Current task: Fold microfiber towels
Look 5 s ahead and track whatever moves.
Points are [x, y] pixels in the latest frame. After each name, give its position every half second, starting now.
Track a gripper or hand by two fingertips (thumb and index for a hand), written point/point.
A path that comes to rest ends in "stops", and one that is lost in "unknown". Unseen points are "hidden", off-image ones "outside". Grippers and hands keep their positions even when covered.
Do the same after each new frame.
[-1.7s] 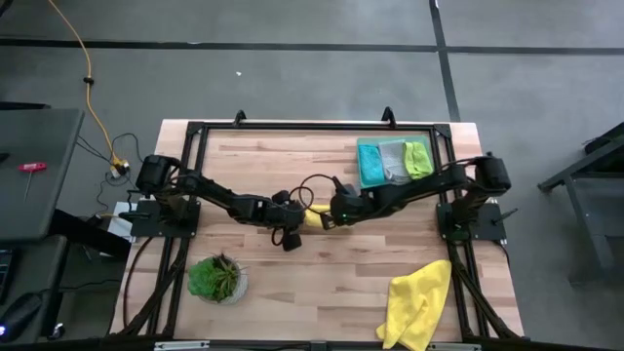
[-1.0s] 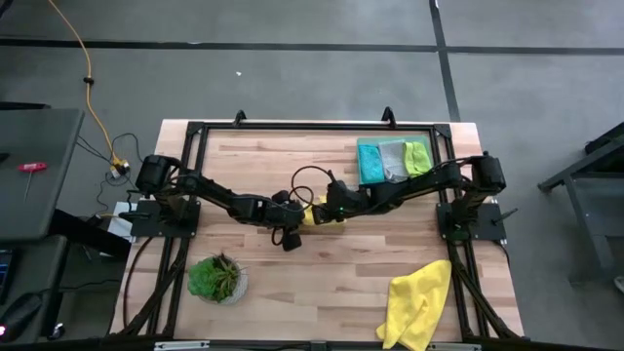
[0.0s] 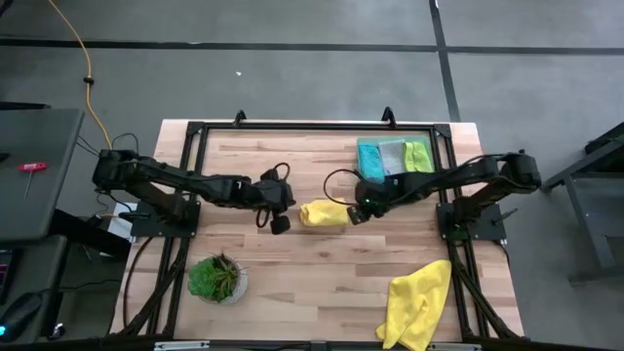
folded yellow towel: [324, 213] [324, 213] [324, 213] [324, 213] [319, 213] [327, 208] [365, 175] [379, 164] [389, 178] [393, 188] [386, 181]
robot's left gripper: [295, 204]/[295, 204] [295, 205]/[295, 205] [297, 204]/[297, 204] [297, 210]/[297, 210] [292, 226]/[292, 226] [285, 223]/[285, 223] [286, 194]/[286, 194] [287, 196]/[287, 196] [287, 192]/[287, 192] stops
robot's right gripper: [357, 216]/[366, 213] [351, 213]/[359, 214] [343, 215]/[352, 216] [336, 211]/[344, 213] [327, 215]/[335, 216] [334, 211]/[334, 211] [372, 171]/[372, 171] [390, 151]/[390, 151] [383, 171]/[383, 171] [408, 187]/[408, 187] [395, 182]/[395, 182]

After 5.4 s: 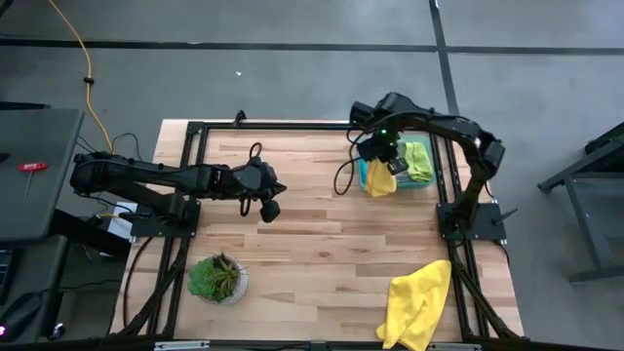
folded yellow towel: [380, 176] [374, 170] [372, 166] [372, 163] [372, 160] [372, 157] [371, 155] [372, 157] [372, 160] stops
human hand: outside [401, 348]/[411, 344] [400, 348]/[411, 342] [400, 349]/[410, 339] [400, 349]/[409, 337] [401, 346]/[406, 327] outside outside outside outside outside
robot's right gripper: [383, 163]/[383, 163] [373, 155]/[373, 155] [369, 149]/[369, 149] [370, 149]/[370, 148] [373, 145]/[373, 144] [369, 144]/[369, 140] [370, 135]/[373, 126] [377, 157]/[377, 156] [373, 152]/[373, 152] [372, 175]/[372, 175] [374, 154]/[374, 154]

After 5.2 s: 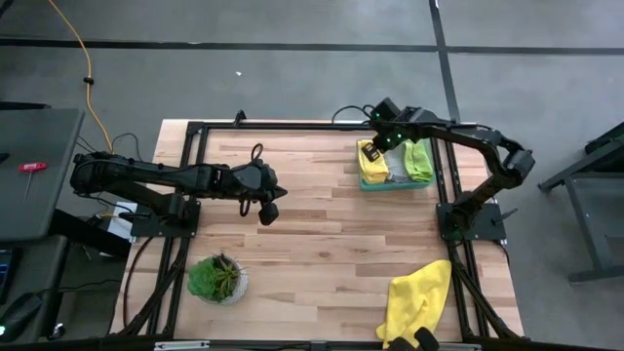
large yellow towel: [414, 306] [414, 306] [414, 306] [396, 293] [377, 280] [359, 267] [334, 236] [330, 230] stops
robot's left gripper: [287, 192]/[287, 192] [287, 192]/[287, 192] [287, 192]/[287, 192] [287, 192]/[287, 192] [287, 192]/[287, 192] [287, 195]/[287, 195] [287, 197]/[287, 197] [296, 233]/[296, 234] [294, 250]/[289, 262] [296, 249]/[293, 257] [296, 239]/[296, 239]
robot's right gripper: [375, 147]/[375, 147] [367, 150]/[367, 150] [384, 177]/[384, 177] [418, 273]/[418, 273] [424, 287]/[424, 287] [360, 243]/[360, 243] [326, 192]/[326, 192] [342, 191]/[342, 191] [348, 198]/[348, 198] [349, 198]/[349, 198] [350, 207]/[350, 207]

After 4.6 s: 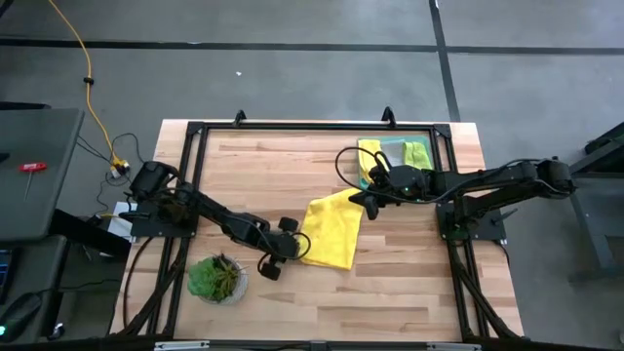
large yellow towel: [331, 230] [330, 228] [330, 222] [317, 209] [312, 209] [312, 209] [312, 209] [312, 209] [305, 203] [297, 195] [295, 185]
robot's left gripper: [295, 250]/[294, 253] [302, 238]/[302, 238] [311, 195]/[311, 195] [278, 174]/[278, 174] [268, 190]/[268, 190] [268, 192]/[268, 192] [269, 194]/[269, 194] [269, 193]/[269, 193] [269, 194]/[269, 194] [264, 168]/[264, 168] [267, 123]/[267, 123]
robot's right gripper: [349, 199]/[349, 199] [350, 207]/[350, 207] [351, 212]/[351, 212] [352, 223]/[352, 223] [318, 232]/[318, 231] [288, 250]/[288, 238] [284, 243]/[284, 234] [281, 248]/[281, 240] [284, 247]/[285, 247] [301, 230]/[301, 230] [337, 233]/[337, 233]

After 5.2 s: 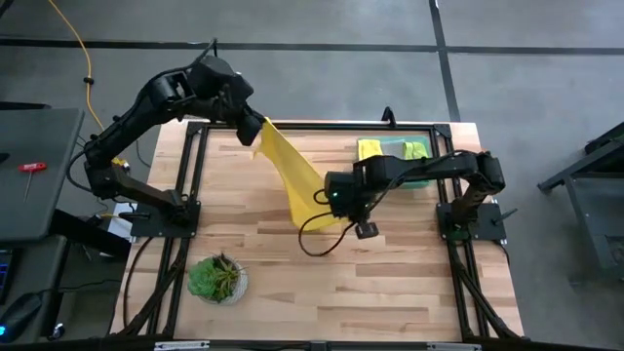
large yellow towel: [299, 179] [305, 172] [303, 152] [294, 162] [292, 188] [295, 210] [300, 214] [304, 208] [305, 204] [302, 204] [299, 204]
robot's left gripper: [264, 119]/[264, 119] [252, 131]/[252, 131] [231, 110]/[231, 110] [229, 152]/[229, 152] [227, 228]/[227, 228] [233, 251]/[233, 251] [246, 220]/[246, 220] [251, 202]/[251, 202] [251, 195]/[251, 195] [248, 196]/[248, 196] [243, 194]/[243, 194]
robot's right gripper: [352, 222]/[352, 222] [369, 187]/[369, 187] [354, 142]/[354, 142] [346, 163]/[346, 163] [337, 228]/[337, 228] [344, 250]/[344, 250] [354, 220]/[354, 220] [353, 204]/[353, 204] [354, 189]/[354, 189] [351, 189]/[353, 187] [350, 190]/[357, 179]

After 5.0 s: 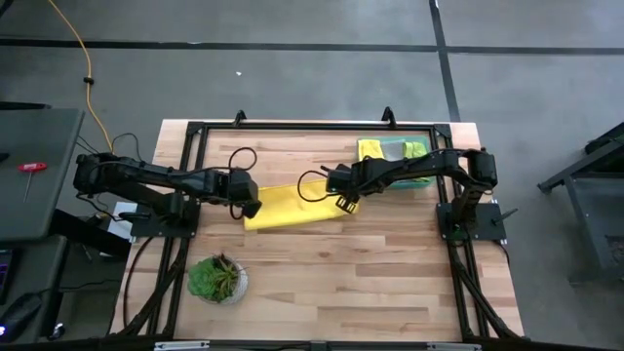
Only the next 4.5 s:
robot's left gripper: [243, 194]/[243, 194] [240, 189]/[242, 191] [264, 194]/[268, 201] [265, 215]/[265, 215] [258, 210]/[258, 210] [251, 211]/[251, 212] [267, 210]/[267, 210] [253, 207]/[253, 207] [253, 213]/[252, 222] [255, 207]/[256, 217]
robot's right gripper: [350, 190]/[357, 179] [353, 198]/[357, 186] [356, 206]/[358, 201] [348, 207]/[348, 207] [360, 217]/[360, 217] [364, 217]/[364, 217] [353, 217]/[357, 214] [348, 222]/[353, 211] stops

